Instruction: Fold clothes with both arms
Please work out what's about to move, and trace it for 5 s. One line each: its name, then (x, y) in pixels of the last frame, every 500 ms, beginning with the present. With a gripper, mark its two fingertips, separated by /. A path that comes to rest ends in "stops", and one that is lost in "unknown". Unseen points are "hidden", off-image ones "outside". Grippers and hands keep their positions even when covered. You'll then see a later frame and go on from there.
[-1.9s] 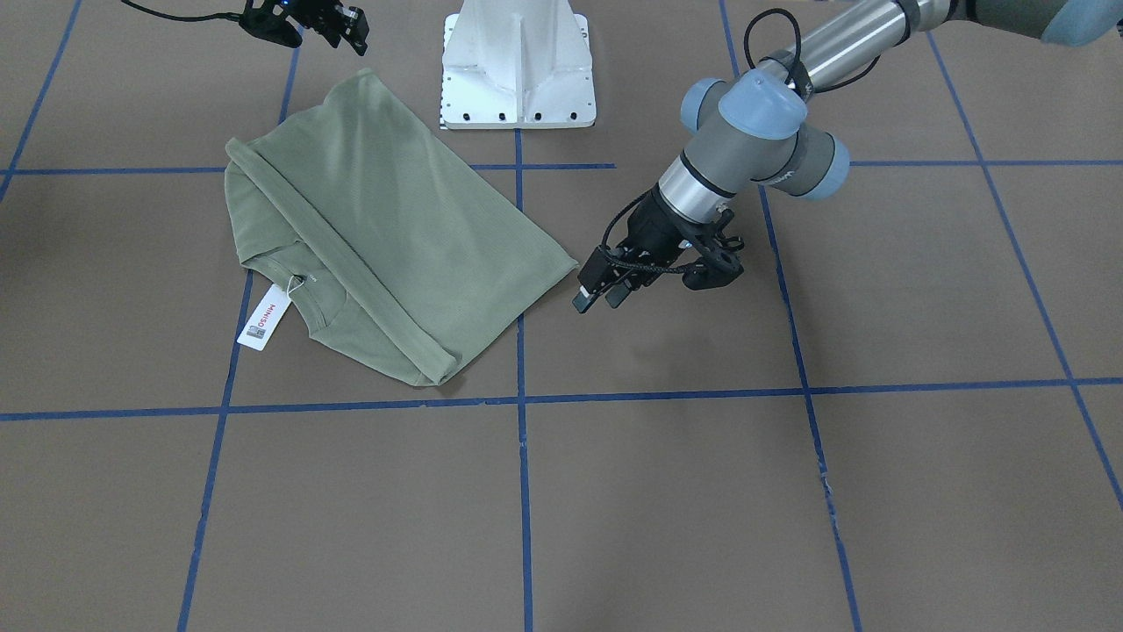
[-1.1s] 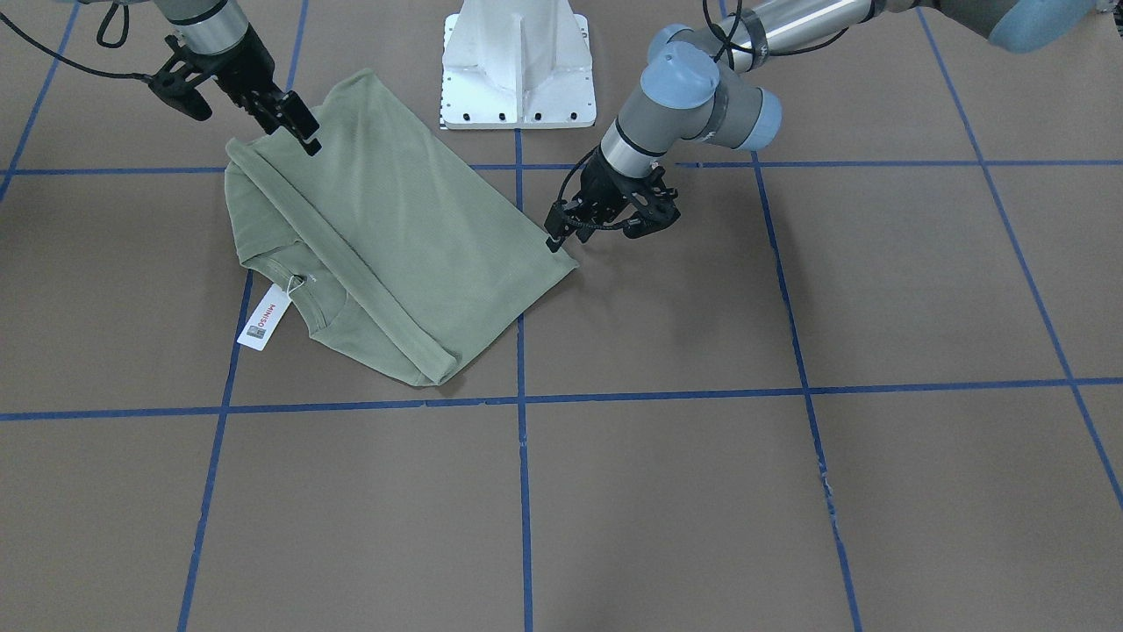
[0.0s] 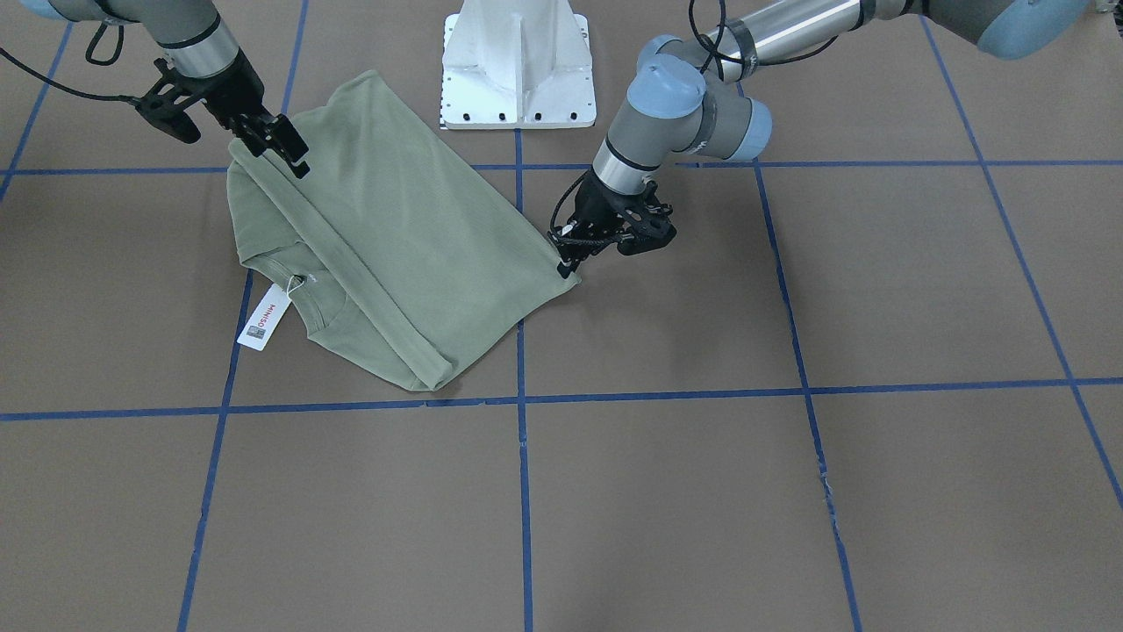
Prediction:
green T-shirt with tag: (384, 237) (437, 301) (489, 364) (500, 377) stops
robot's left gripper: (563, 276)/(562, 277) (610, 403)/(609, 403) (630, 509)/(629, 510) (645, 456)/(614, 464) (662, 376)/(631, 377) (663, 371)/(631, 373) (660, 369)/(628, 371) stops
robot's right gripper: (305, 177)/(265, 158) (305, 177)/(265, 158) (327, 180)/(288, 164) (375, 198)/(334, 185) (442, 185)/(393, 183) (440, 184)/(401, 196) (429, 193)/(399, 207) (433, 197)/(408, 209) (421, 204)/(421, 204) (378, 215)/(377, 215) (363, 212)/(362, 212)

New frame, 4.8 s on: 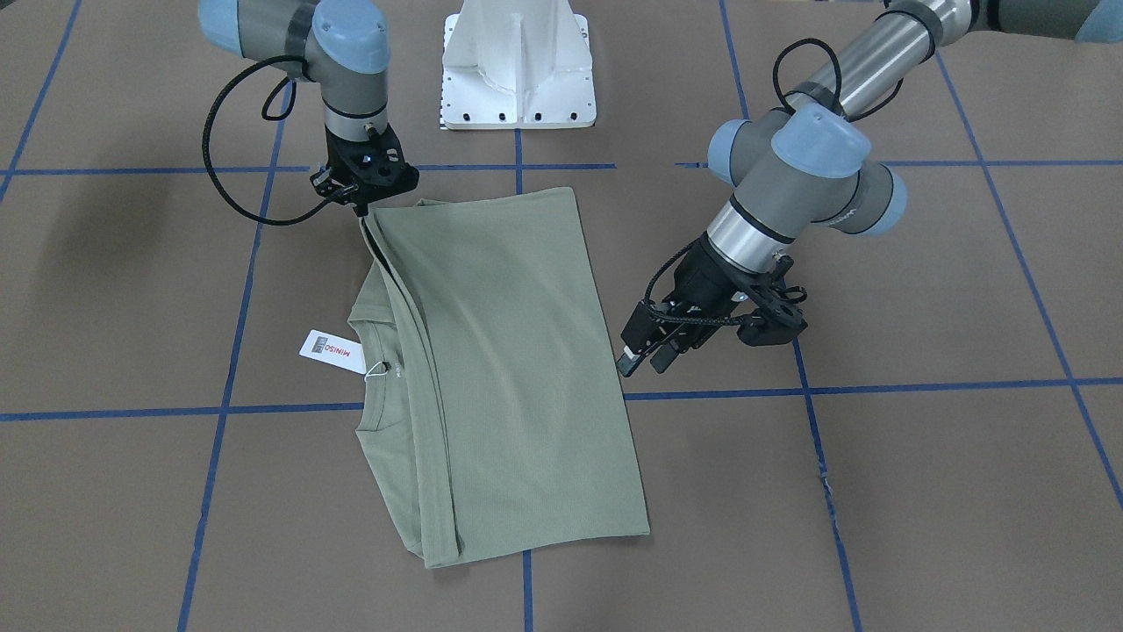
robot's right gripper: (362, 215)/(361, 215) (368, 209)/(359, 211) (391, 218)/(343, 228) (408, 266)/(348, 280) (404, 290)/(346, 305) (325, 330)/(262, 350) (345, 352)/(277, 374) (416, 370)/(349, 390) (433, 371)/(371, 390) (407, 383)/(344, 403) (337, 408)/(270, 435)

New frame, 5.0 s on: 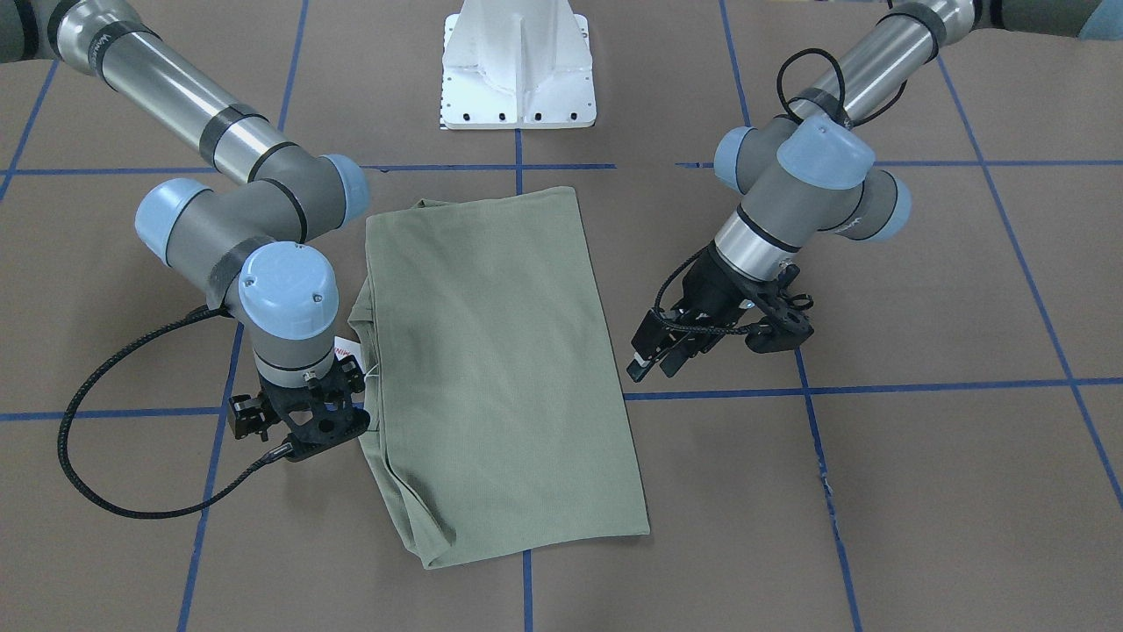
robot's right gripper: (336, 408)/(268, 435) (374, 380)/(303, 399) (403, 302)/(336, 307) (431, 250)/(374, 237) (430, 236)/(390, 211) (418, 238)/(383, 213) (417, 240)/(382, 215) (411, 243)/(379, 220) (393, 240)/(379, 230) (396, 237)/(385, 228) (399, 232)/(398, 231)

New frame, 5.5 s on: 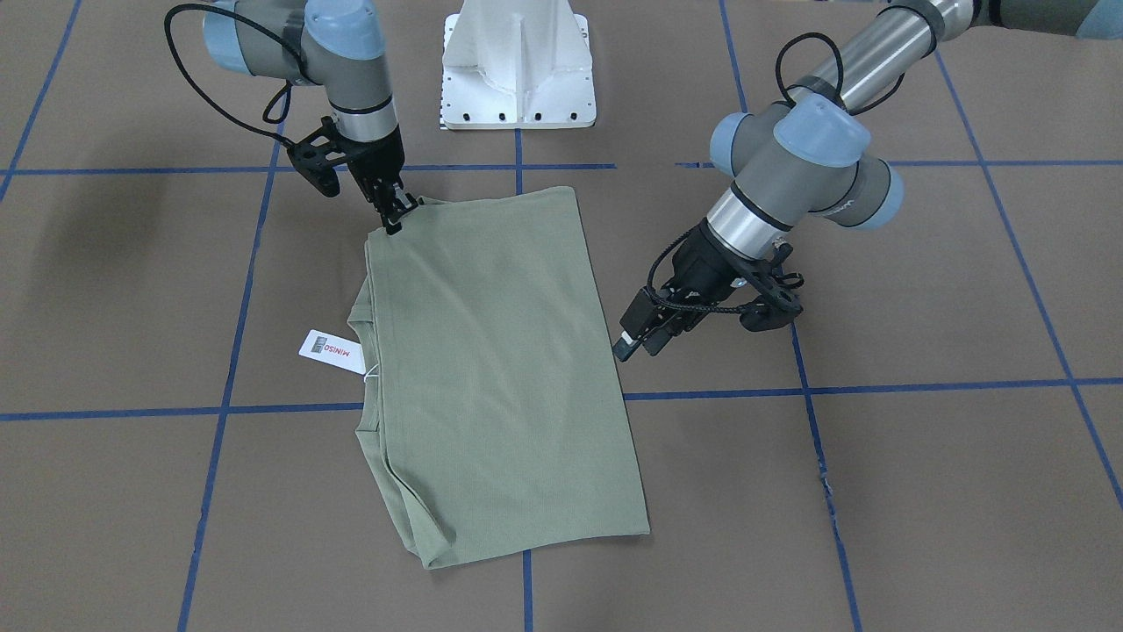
green T-shirt with tag: (497, 376) (493, 370) (489, 365) (487, 362) (486, 362) (486, 362) (486, 362) (486, 362) (486, 362) (486, 362) (487, 405)
robot's left gripper: (648, 354)/(619, 358) (623, 318)/(596, 322) (615, 289)/(589, 293) (580, 244)/(552, 250) (580, 214)/(550, 222) (585, 199)/(556, 210) (588, 195)/(560, 206) (578, 195)/(561, 202) (564, 190)/(564, 190) (556, 197)/(556, 197) (595, 292)/(595, 292)
robot's right gripper: (395, 233)/(393, 232) (394, 223)/(392, 222) (396, 208)/(394, 207) (393, 207)/(392, 206) (394, 206)/(393, 205) (395, 204)/(394, 203) (395, 204)/(394, 203) (395, 204)/(393, 202) (394, 204)/(393, 203) (383, 216)/(382, 214) (379, 305)/(378, 303)

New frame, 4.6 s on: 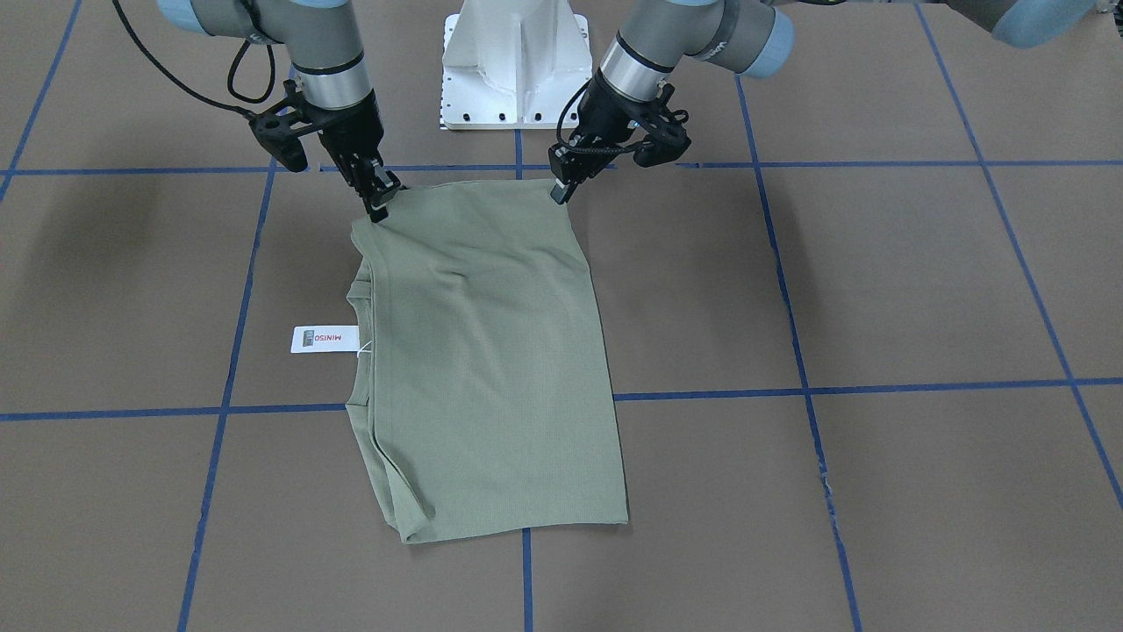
green T-shirt with tag: (486, 362) (488, 411) (494, 429) (502, 444) stops
robot's left gripper: (558, 203)/(557, 203) (602, 306)/(601, 306) (627, 411)/(627, 411) (645, 484)/(643, 484) (698, 509)/(669, 524) (709, 487)/(680, 499) (727, 442)/(698, 449) (724, 429)/(695, 434) (725, 426)/(696, 430) stops
robot's right gripper: (381, 220)/(380, 219) (380, 320)/(378, 319) (386, 437)/(384, 436) (394, 480)/(390, 477) (356, 549)/(299, 527) (375, 512)/(306, 489) (428, 451)/(363, 436) (441, 447)/(380, 436) (438, 479)/(394, 454) (450, 486)/(420, 457) (459, 471)/(435, 446)

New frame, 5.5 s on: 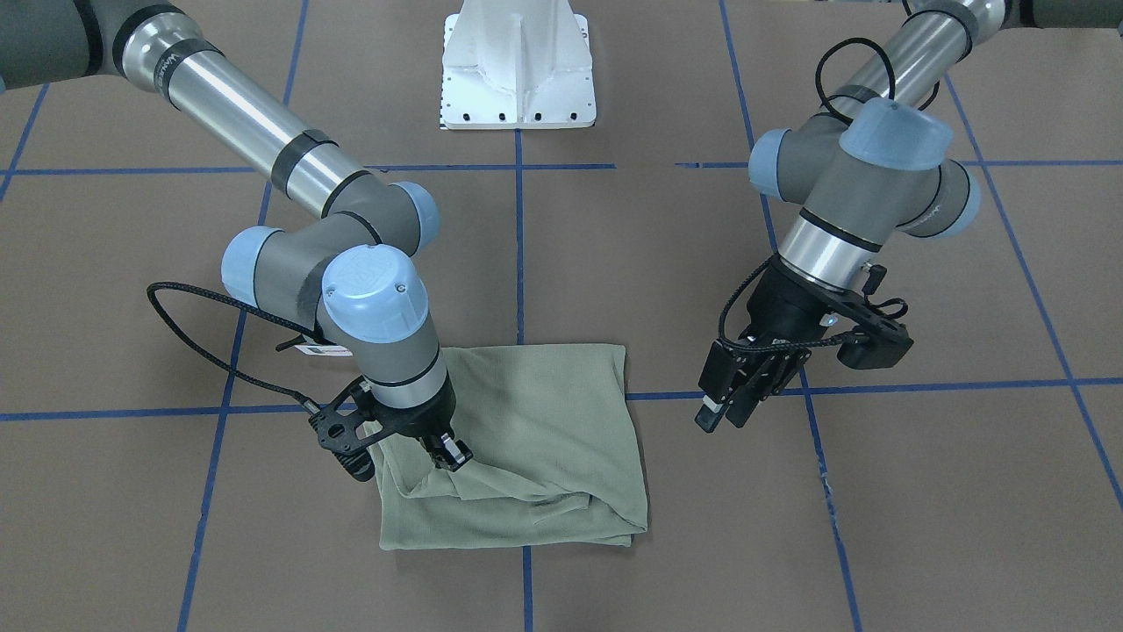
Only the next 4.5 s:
robot's left gripper: (732, 424)/(703, 428) (735, 425)/(707, 430) (742, 426)/(714, 431) (745, 424)/(717, 428) (760, 411)/(730, 413) (912, 378)/(875, 374) (1107, 335)/(1058, 324) outside/(1112, 282) outside outside
robot's right gripper: (444, 462)/(443, 462) (402, 504)/(402, 504) (379, 550)/(379, 549) (369, 576)/(354, 560) (255, 593)/(198, 557) (68, 540)/outside outside outside outside outside

